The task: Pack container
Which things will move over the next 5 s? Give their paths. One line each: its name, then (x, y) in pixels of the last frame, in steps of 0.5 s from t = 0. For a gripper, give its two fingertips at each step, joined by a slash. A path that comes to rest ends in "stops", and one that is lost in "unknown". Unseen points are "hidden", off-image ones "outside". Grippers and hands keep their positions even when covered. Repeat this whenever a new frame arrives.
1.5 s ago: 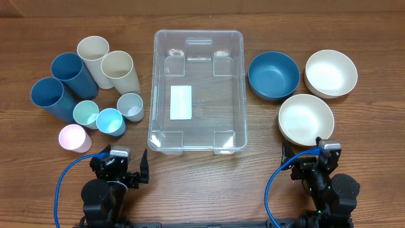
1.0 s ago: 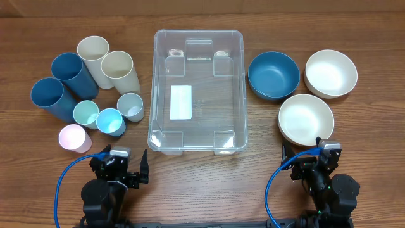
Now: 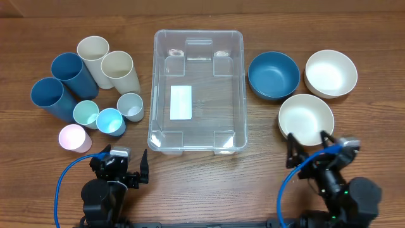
cream bowl: (306, 120) (306, 120) (306, 120) (306, 120) (307, 119) (294, 99) (261, 66) (226, 68) (208, 74) (211, 76) (211, 76)
robot's right gripper: (289, 134)/(319, 133) (319, 94)/(351, 109) (333, 108)/(353, 131) (323, 129)/(335, 144) (323, 138)/(323, 138) (333, 120)/(333, 120) (243, 75)/(243, 75) (222, 64)/(222, 64) (223, 62)/(234, 61) (289, 26)/(307, 31) (348, 78)/(359, 90)

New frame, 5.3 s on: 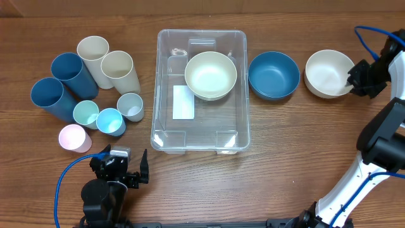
cream bowl: (330, 74) (332, 76) (262, 72) (208, 69) (211, 73) stops
blue bowl: (273, 76) (273, 76) (273, 76) (273, 76) (273, 76) (273, 76) (275, 79) (239, 65) (212, 58) (211, 71) (211, 70)
robot's right gripper: (346, 87)/(350, 91) (348, 94)/(348, 94) (266, 46)/(267, 46) (230, 74)/(233, 74) (257, 42)/(275, 47) (298, 74)/(313, 84) (298, 91)/(298, 91) (282, 40)/(282, 40) (240, 62)/(240, 62) (229, 65)/(245, 68) (350, 33)/(375, 60)

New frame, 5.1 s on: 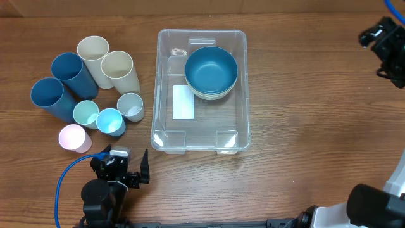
robot's left gripper: (112, 146)/(146, 150) (103, 146)/(136, 141) (95, 117)/(130, 108) (63, 165)/(88, 134) (43, 151)/(59, 118) (20, 114)/(37, 82) (13, 120)/(25, 88) (36, 112)/(41, 96) (36, 118)/(41, 101) outside/(1, 72) (19, 110)/(40, 87)

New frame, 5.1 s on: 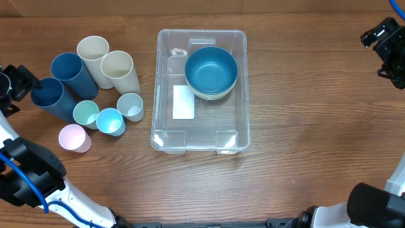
tall dark blue cup: (55, 99) (55, 99) (46, 104) (103, 30) (164, 55) (184, 67) (177, 89) stops
robot's left gripper: (20, 108)/(41, 87) (35, 104)/(40, 100) (27, 108)/(27, 108) (82, 39)/(82, 39) (172, 58)/(172, 58) (164, 51)/(164, 51) (162, 75)/(162, 75) (159, 76)/(172, 76) (86, 55)/(118, 45) (20, 86)/(41, 68) (51, 85)/(61, 77)

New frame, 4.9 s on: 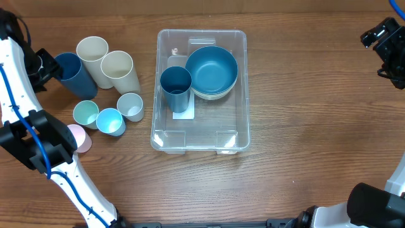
tall dark blue cup: (75, 75) (105, 60) (135, 44) (162, 42) (175, 49) (170, 50) (155, 62) (160, 67) (164, 61) (167, 61) (171, 71)
robot's left gripper: (48, 88)/(62, 77) (56, 85)/(56, 85) (55, 37)/(55, 37) (146, 47)/(146, 47) (155, 51)/(155, 51) (154, 51)/(154, 51) (124, 67)/(125, 67) (141, 54)/(141, 54) (144, 56)/(145, 55) (146, 51)/(147, 51) (150, 60)/(152, 60)

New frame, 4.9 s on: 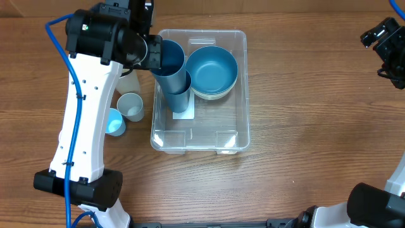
tall dark blue cup: (169, 66) (176, 84) stops
tall cream cup: hidden hidden (94, 64) (94, 64) (94, 64) (80, 48) (81, 38) (144, 54) (173, 67) (177, 75) (177, 75)
robot's left gripper: (150, 58)/(150, 58) (136, 48)/(156, 48) (42, 62)/(58, 51) (65, 59)/(76, 51) (77, 65)/(86, 60) (75, 65)/(75, 65) (54, 35)/(54, 35) (144, 49)/(144, 49) (143, 61)/(148, 62) (67, 46)/(97, 33) (89, 62)/(103, 52)

